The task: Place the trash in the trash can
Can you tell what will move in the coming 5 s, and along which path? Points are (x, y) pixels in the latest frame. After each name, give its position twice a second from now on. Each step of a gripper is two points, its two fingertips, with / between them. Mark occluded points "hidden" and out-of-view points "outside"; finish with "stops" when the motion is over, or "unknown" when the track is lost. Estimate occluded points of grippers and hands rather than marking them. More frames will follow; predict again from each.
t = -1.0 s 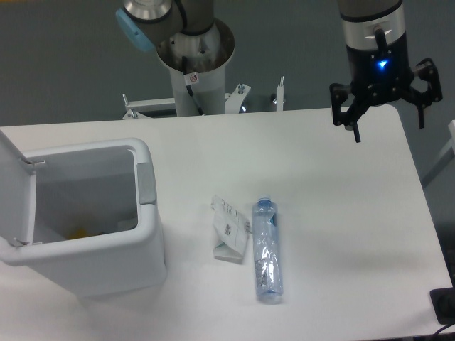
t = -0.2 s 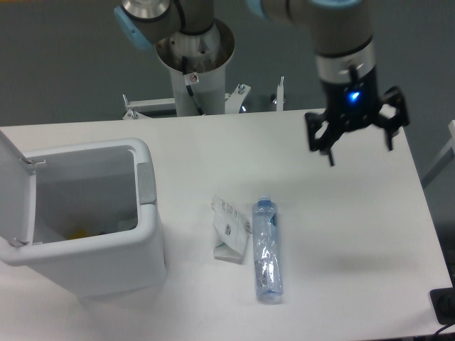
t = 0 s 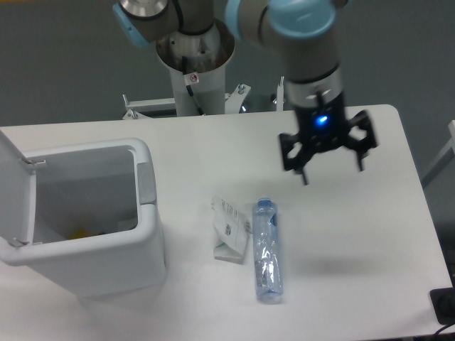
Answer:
white plastic wrapper: (230, 231) (230, 231) (230, 231) (232, 234) (230, 239) (232, 243) (225, 238) (122, 195) (96, 210) (92, 229) (92, 229)
gripper: (361, 167)/(311, 181) (274, 207)/(231, 210) (247, 220)/(209, 221) (237, 226)/(210, 226) (224, 227)/(224, 227) (231, 232)/(231, 232) (240, 224)/(240, 224) (139, 162)/(139, 162) (110, 159)/(46, 144) (227, 153)/(169, 151) (328, 225)/(279, 228)

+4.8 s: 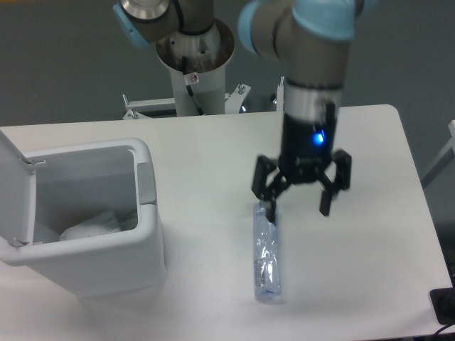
clear plastic bottle: (267, 250) (267, 250) (267, 250) (267, 250) (267, 250) (267, 250) (276, 251) (283, 261) (202, 246) (96, 222) (94, 221)
gripper: (316, 206)/(266, 212) (308, 256)/(264, 255) (284, 272)/(244, 271) (286, 274)/(247, 273) (283, 275)/(250, 274) (280, 276)/(253, 275) (285, 276)/(259, 276) (313, 294)/(277, 294) (238, 235)/(188, 227) (89, 231)/(41, 215) (78, 238)/(15, 214)

